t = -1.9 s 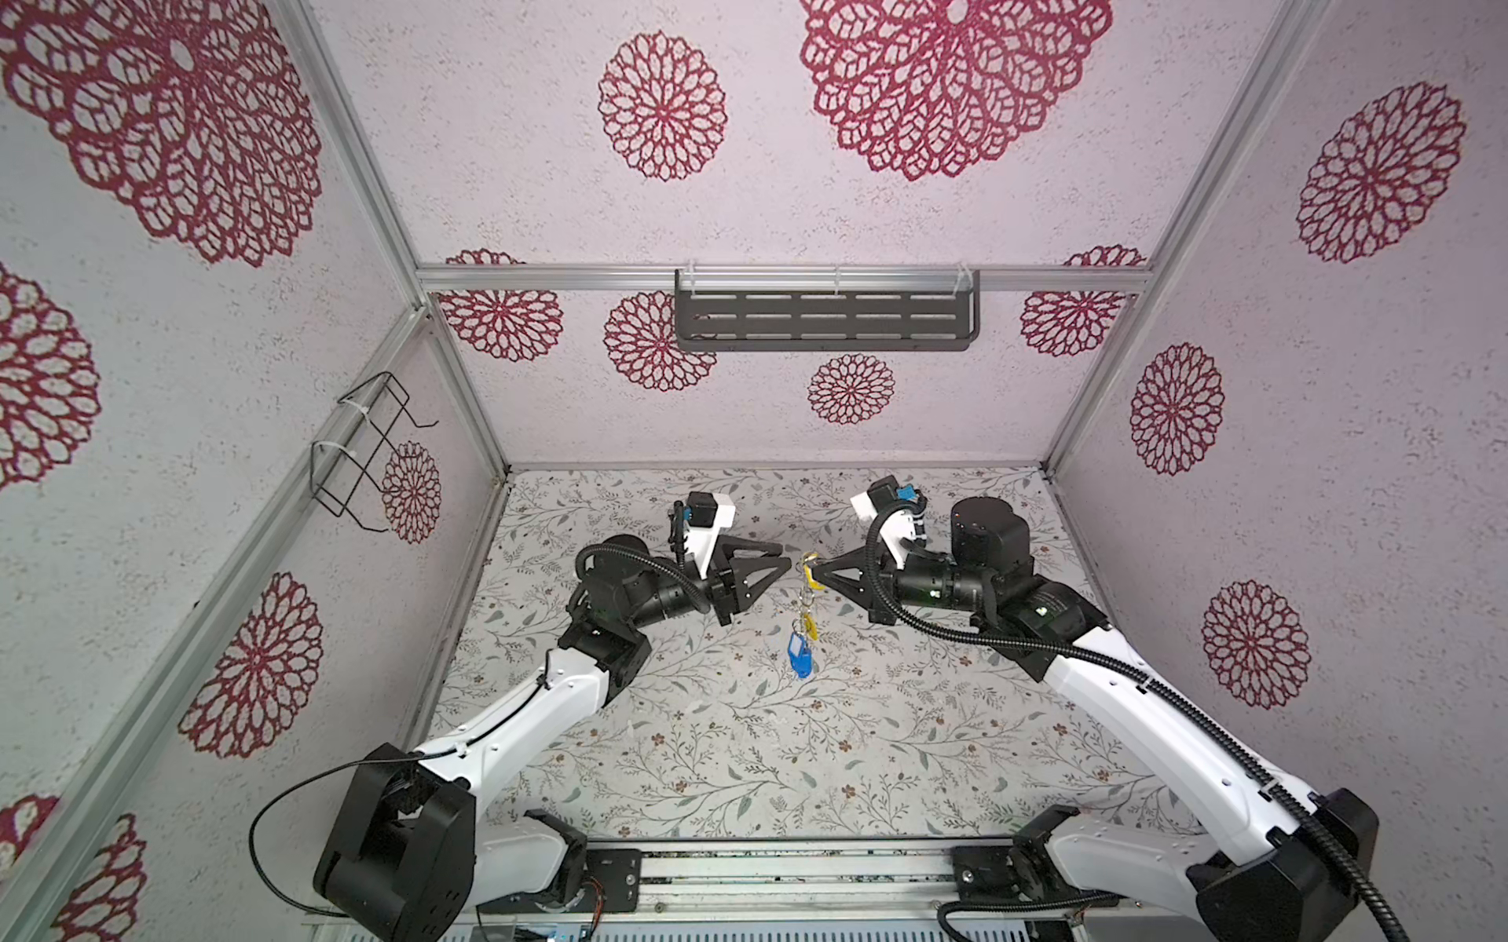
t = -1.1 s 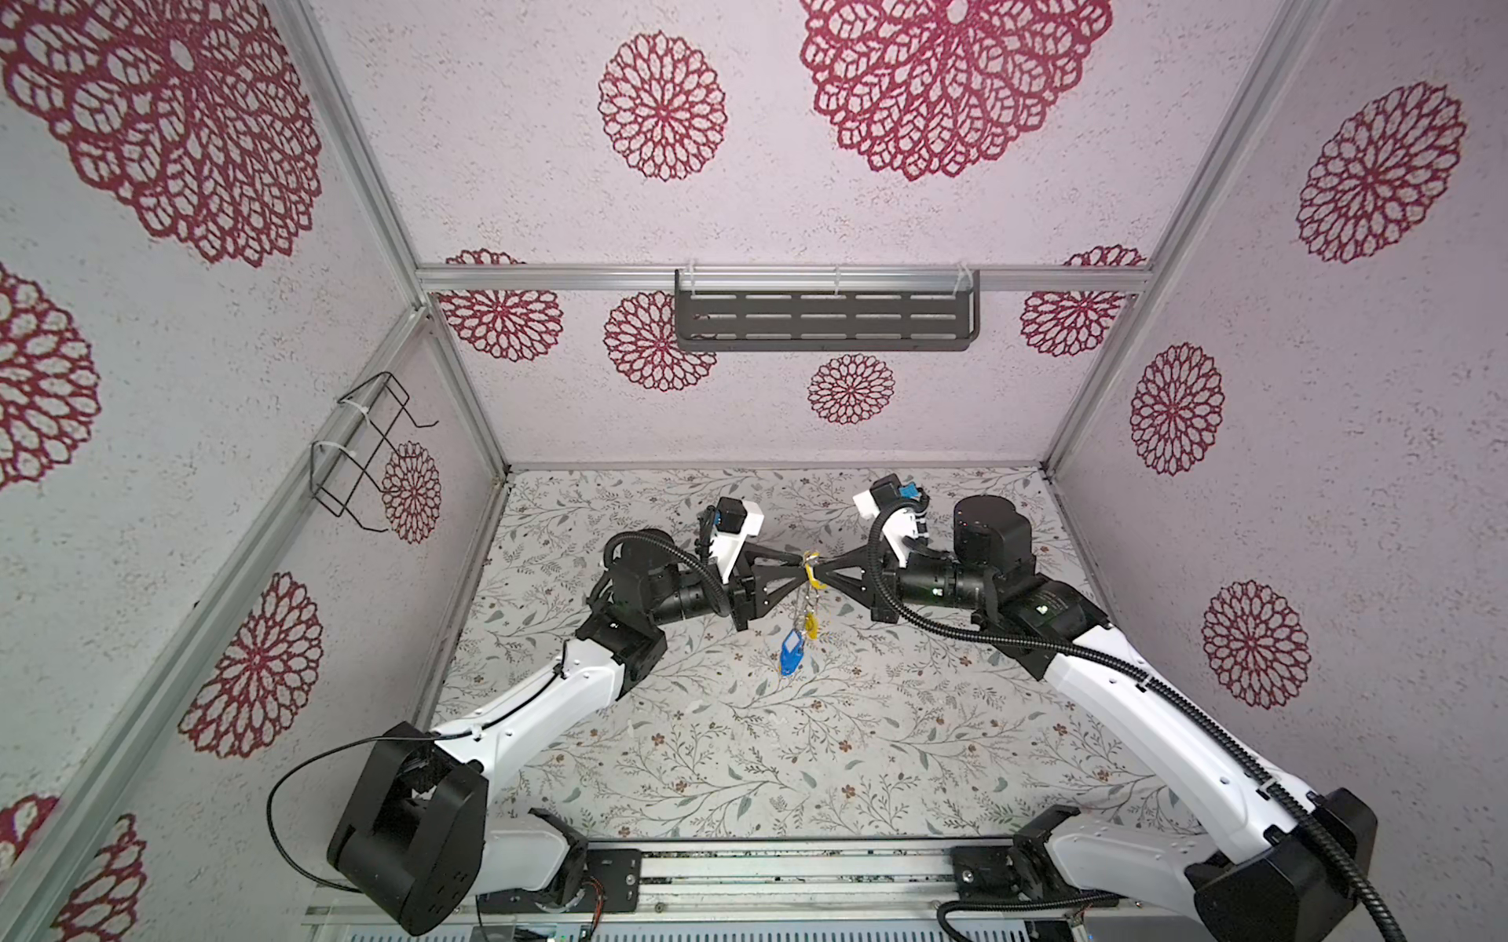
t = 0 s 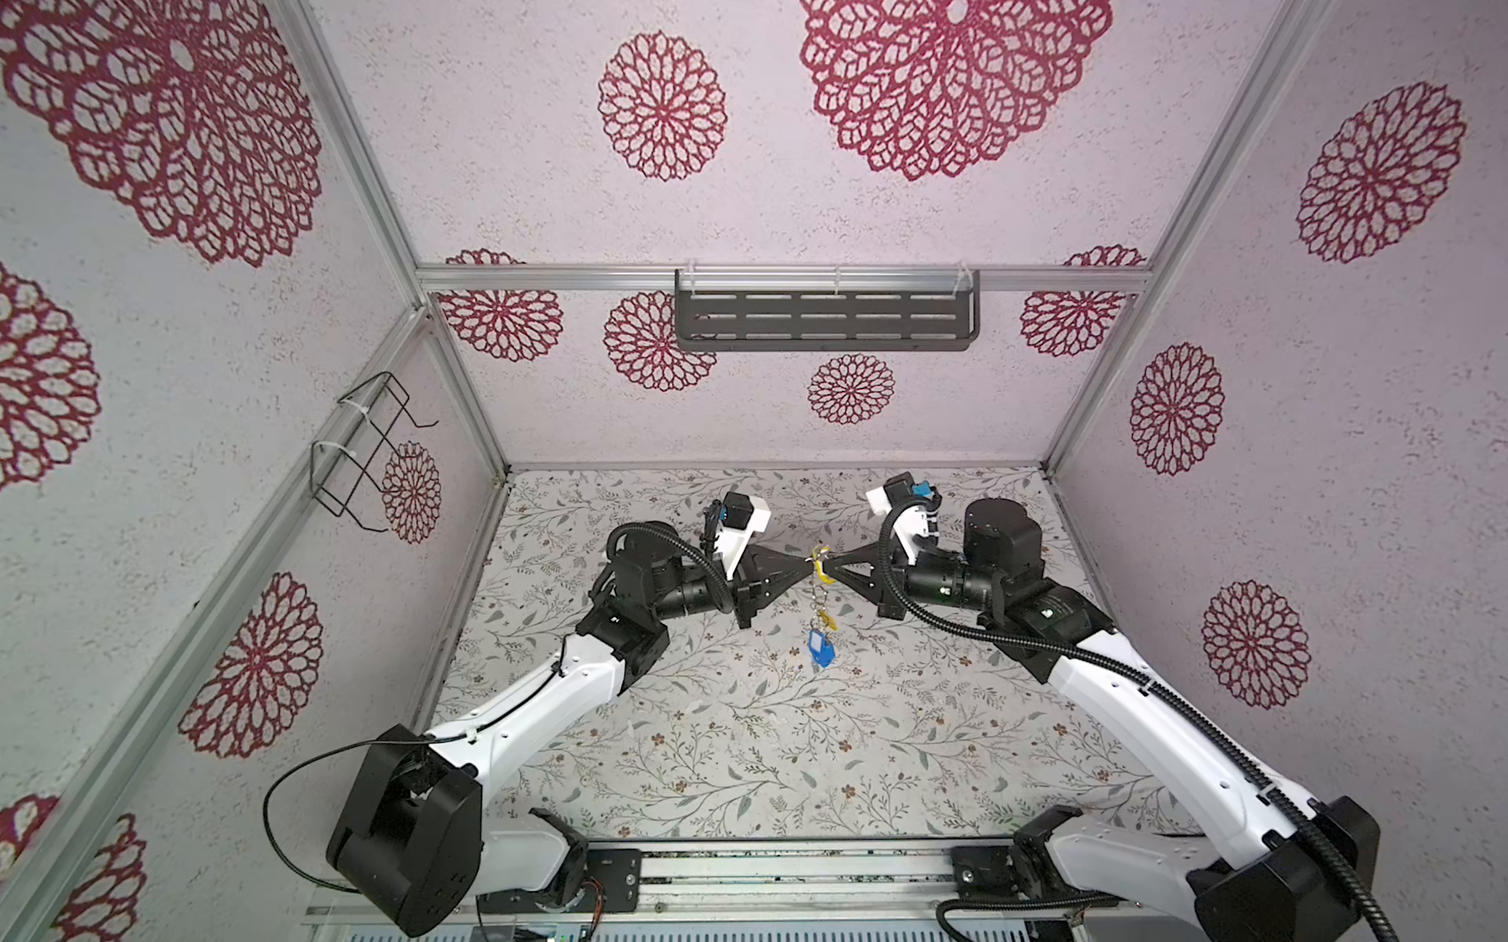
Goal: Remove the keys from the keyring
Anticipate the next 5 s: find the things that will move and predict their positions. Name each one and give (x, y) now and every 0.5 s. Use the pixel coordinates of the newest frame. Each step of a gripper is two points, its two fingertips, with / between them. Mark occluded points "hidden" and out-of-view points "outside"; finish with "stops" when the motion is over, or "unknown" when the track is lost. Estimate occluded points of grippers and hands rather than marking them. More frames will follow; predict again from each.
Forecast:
keyring with blue and yellow tagged keys: (820, 608) (805, 623) (797, 631) (821, 633) (803, 645) (794, 638) (805, 629) (808, 631) (798, 623) (787, 599) (777, 582)
robot's left gripper: (811, 568)/(812, 569) (805, 578)/(806, 579) (807, 590)/(807, 591) (810, 594)/(810, 595) (799, 608)/(800, 610) (799, 604)/(800, 606) (801, 599)/(802, 600) (799, 602)/(799, 604) (794, 589)/(794, 590) (786, 549)/(787, 550) (788, 525)/(789, 525)
robot's right gripper: (826, 564)/(827, 564) (832, 585)/(832, 584) (836, 590)/(836, 590) (841, 587)/(842, 586) (834, 597)/(834, 597) (825, 590)/(826, 590) (820, 585)/(820, 584) (819, 583)/(820, 582) (813, 576)/(814, 576) (816, 560)/(816, 560) (803, 556)/(804, 555)

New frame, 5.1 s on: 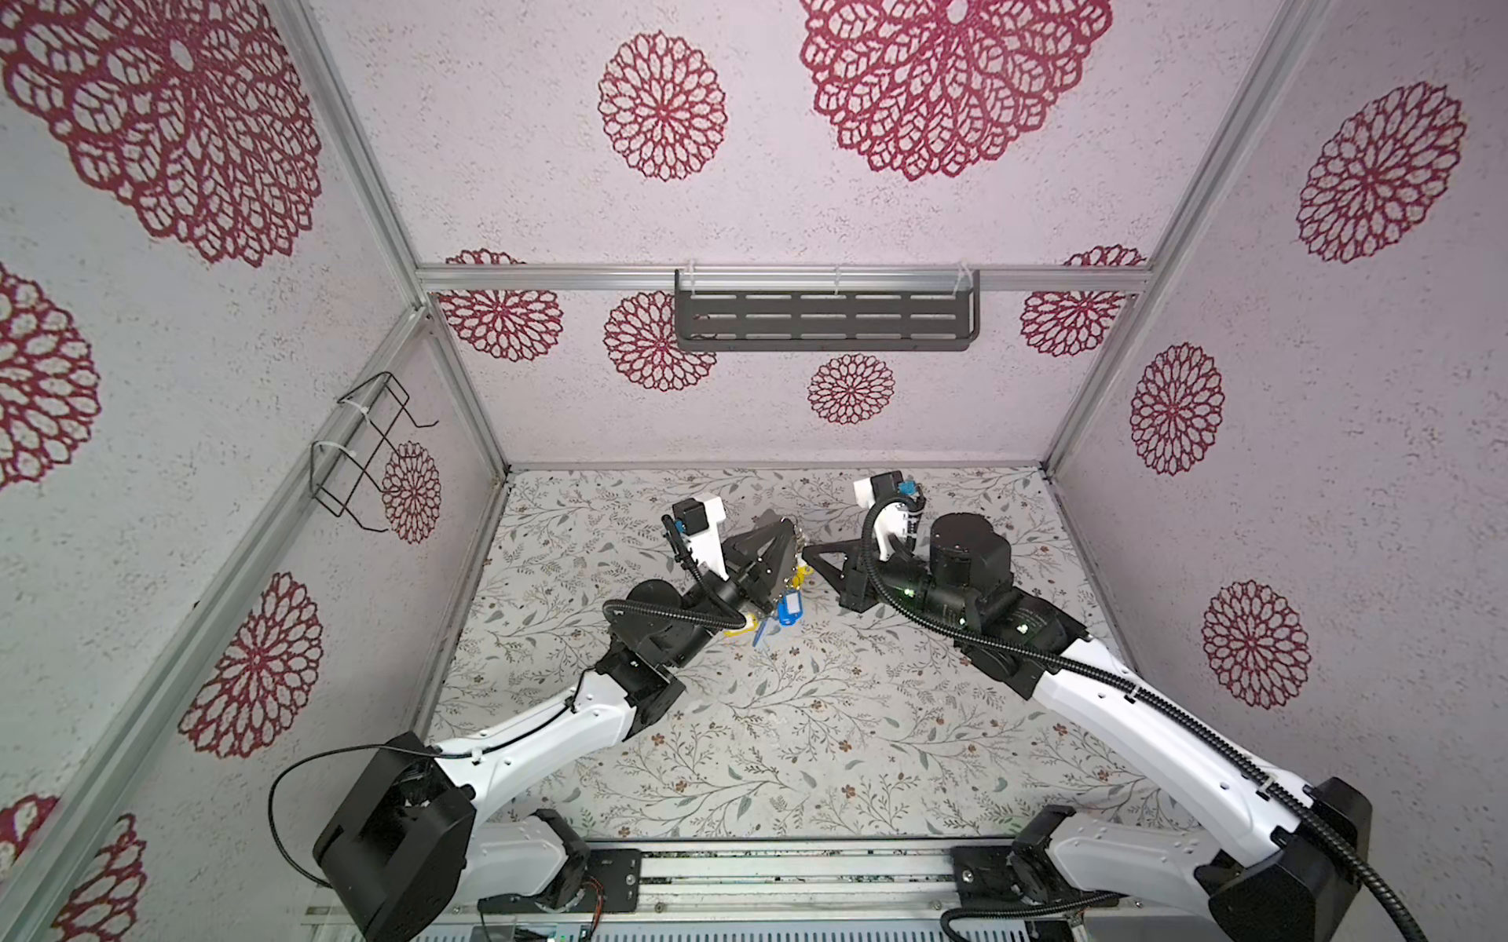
keyring with blue and yellow tagged keys: (775, 579) (803, 591) (819, 605) (806, 603) (796, 605) (792, 593) (780, 586) (782, 584) stops
robot's left gripper: (788, 522)/(788, 522) (796, 531)/(797, 531) (815, 542)/(816, 543) (806, 547)/(807, 547) (803, 545)/(803, 545) (800, 535)/(800, 535) (793, 528)/(793, 529) (789, 521)/(789, 522) (795, 523)/(795, 523) stops
robot's right gripper: (804, 554)/(805, 553) (827, 559)/(842, 556) (856, 551)/(871, 547) (827, 540)/(836, 535) (807, 542)/(816, 536) (804, 538)/(806, 536) (798, 539)/(800, 537) (795, 533)/(796, 532) (866, 507)/(874, 503) (815, 510)/(818, 509) (805, 510)/(808, 510)

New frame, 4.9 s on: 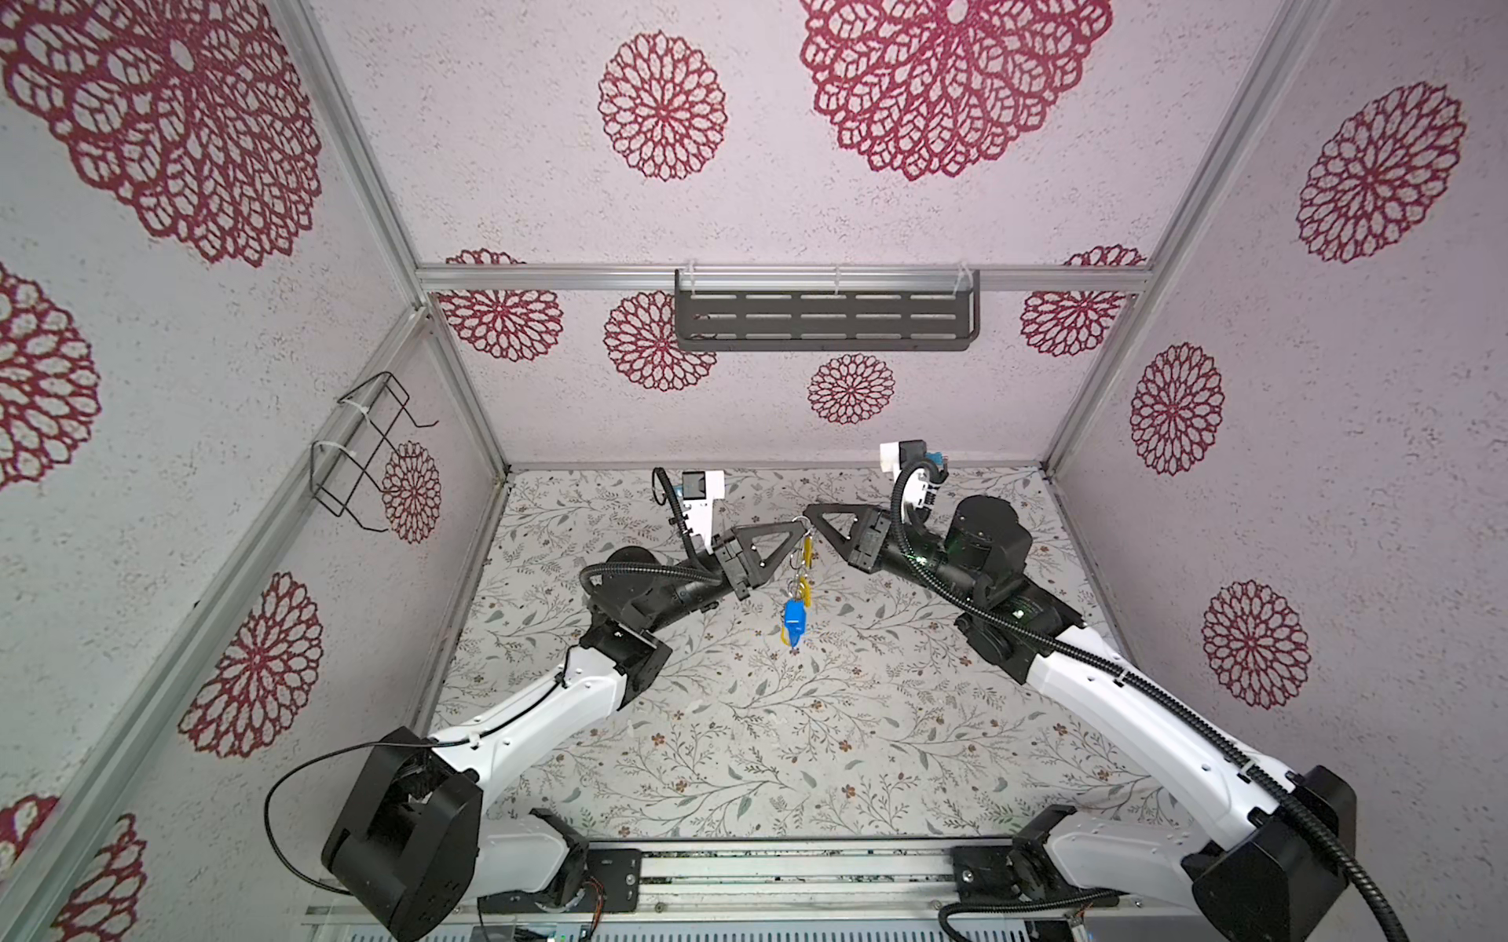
keyring with blue and yellow tagged keys: (799, 586) (775, 575) (769, 577) (793, 575) (812, 582) (819, 567) (815, 575) (809, 586) (805, 593) (801, 607) (794, 619)
robot's left gripper: (801, 527)/(802, 527) (788, 526)/(789, 526) (776, 516)/(776, 516) (793, 520)/(793, 520) (816, 528)/(817, 528) (816, 524)/(816, 525) (816, 525)/(817, 525) (813, 521)/(814, 521) (810, 523)/(813, 525) (788, 547)/(795, 557) (799, 564)/(804, 573)
robot's right gripper: (807, 511)/(810, 511) (798, 519)/(799, 519) (773, 544)/(774, 544) (848, 526)/(852, 527) (810, 530)/(820, 525) (814, 523)/(818, 521) (820, 520)/(821, 519) (813, 515)/(814, 515) (818, 520)/(819, 520) (808, 551)/(809, 551) (806, 561)/(807, 561)

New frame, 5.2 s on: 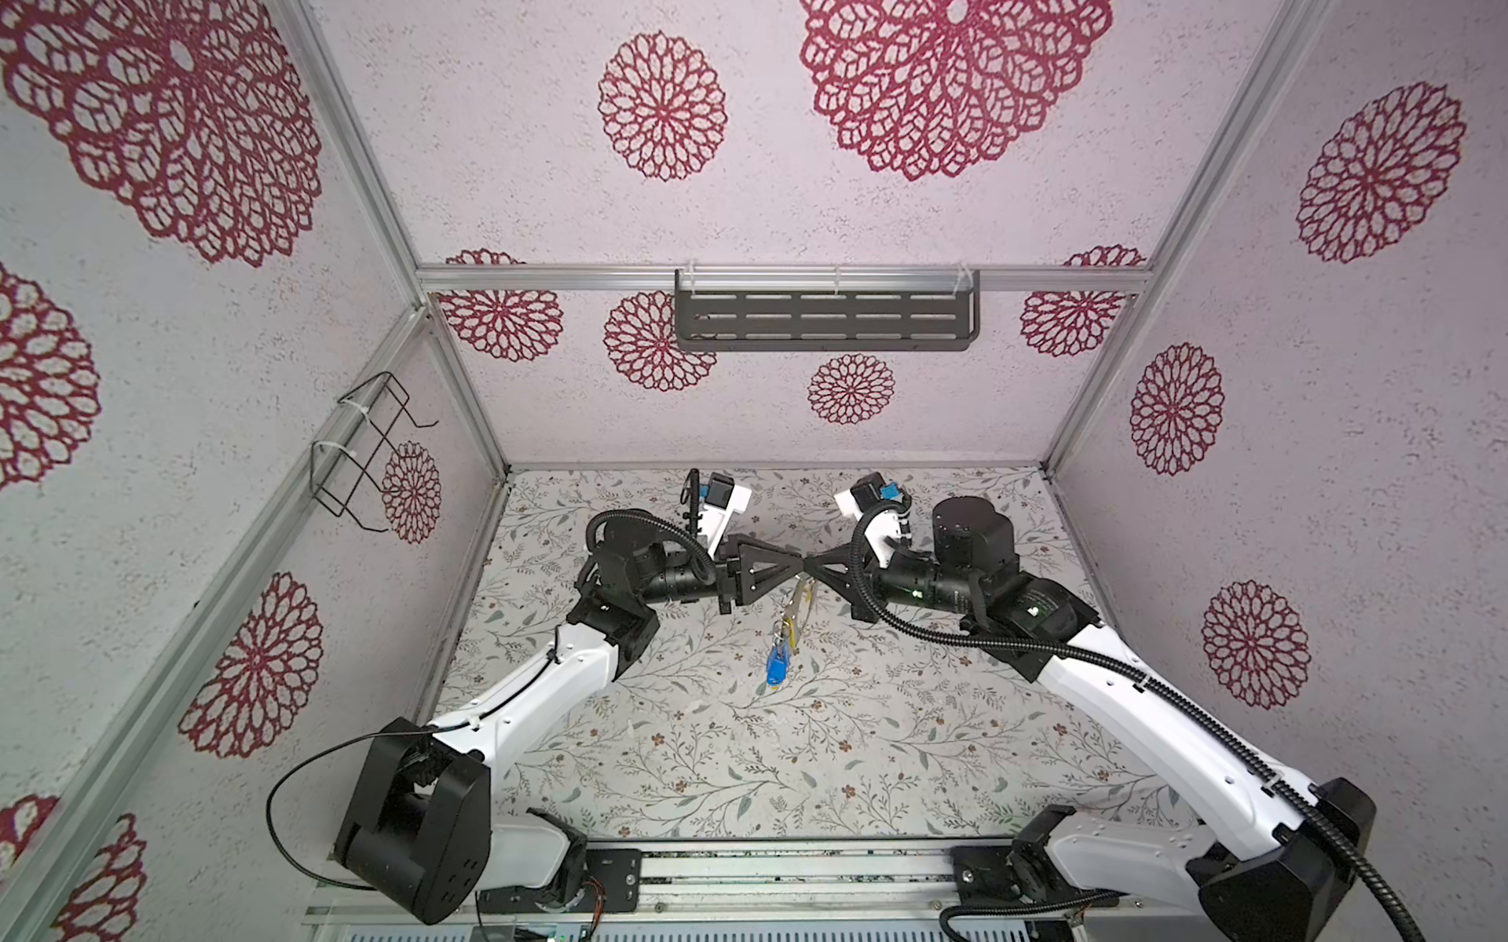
keyring with blue and yellow tagged keys: (789, 624) (792, 615) (792, 611) (791, 620) (795, 613) (796, 615) (792, 619) (794, 622) (794, 613) (796, 612) (786, 593)

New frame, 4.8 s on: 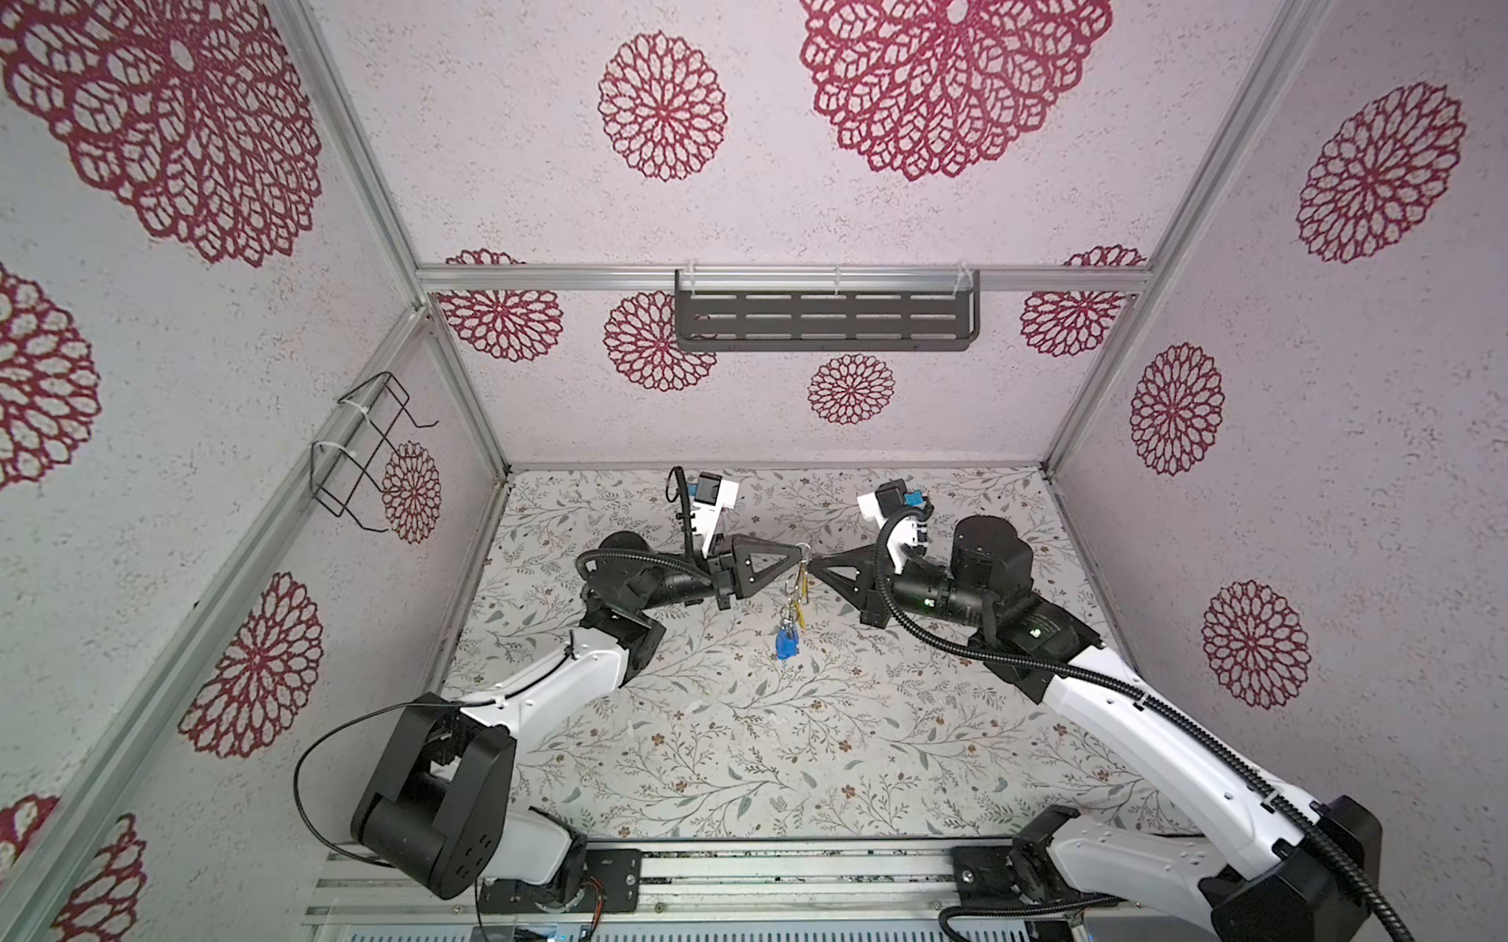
keyring with blue and yellow tagged keys: (792, 608) (778, 572) (829, 603) (827, 603) (823, 600) (827, 591) (832, 605) (794, 621) (794, 633) stops
robot's left gripper: (798, 551)/(798, 552) (802, 537)/(803, 538) (814, 550)/(814, 551) (823, 550)/(823, 550) (825, 547)/(826, 547) (832, 537)/(832, 537) (804, 558)/(812, 569) (807, 591)/(813, 608) stops
robot's right gripper: (810, 567)/(810, 567) (802, 550)/(803, 550) (843, 554)/(863, 542) (825, 550)/(840, 543) (829, 541)/(832, 539) (836, 532)/(836, 531) (835, 548)/(836, 548) (811, 577)/(812, 576) (814, 595)/(815, 594) stops

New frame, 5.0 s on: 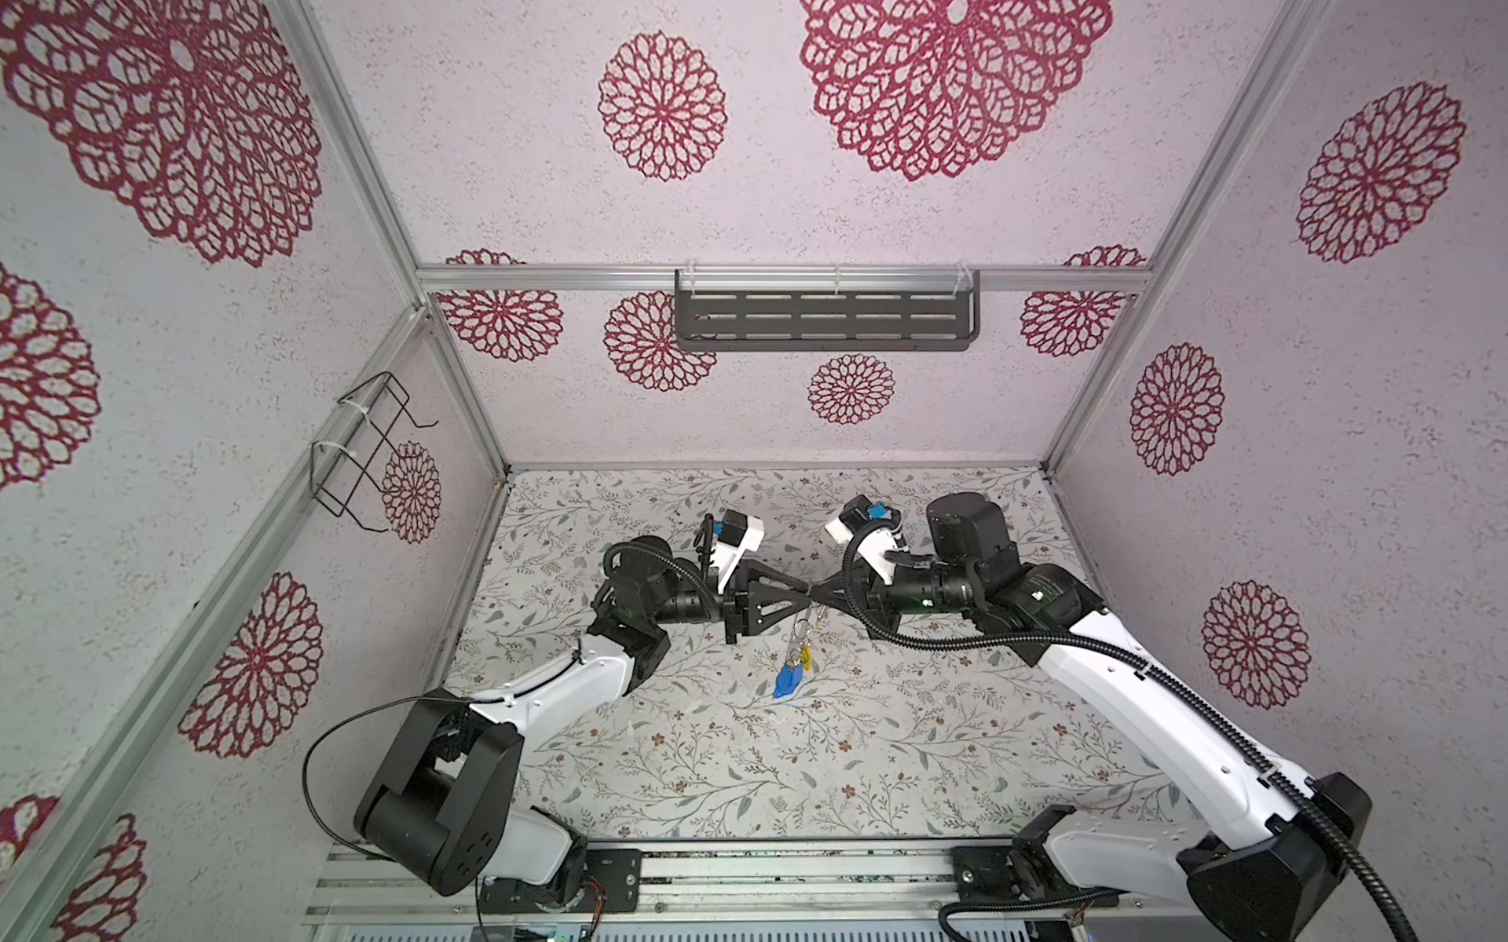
keyring with blue and yellow tagged keys: (796, 645) (820, 644) (817, 636) (803, 617) (799, 617) (813, 616) (815, 624) (789, 591) (804, 603) (819, 608) (816, 605)
robot's left gripper: (806, 590)/(808, 603) (814, 590)/(814, 600) (814, 589)/(814, 590) (811, 575)/(812, 575) (812, 577)/(812, 577) (817, 570)/(817, 571) (819, 565)/(819, 566) (816, 553)/(816, 553) (813, 555)/(814, 555) (820, 559)/(821, 560) (825, 568)/(825, 569)
robot's right gripper: (813, 594)/(814, 593) (812, 589)/(812, 589) (808, 595)/(822, 576) (835, 581)/(850, 566) (813, 581)/(830, 564) (808, 576)/(823, 562) (823, 575)/(824, 574) (809, 576)/(810, 575) (811, 580)/(813, 579) (841, 596)/(857, 588) (829, 574)/(835, 568)

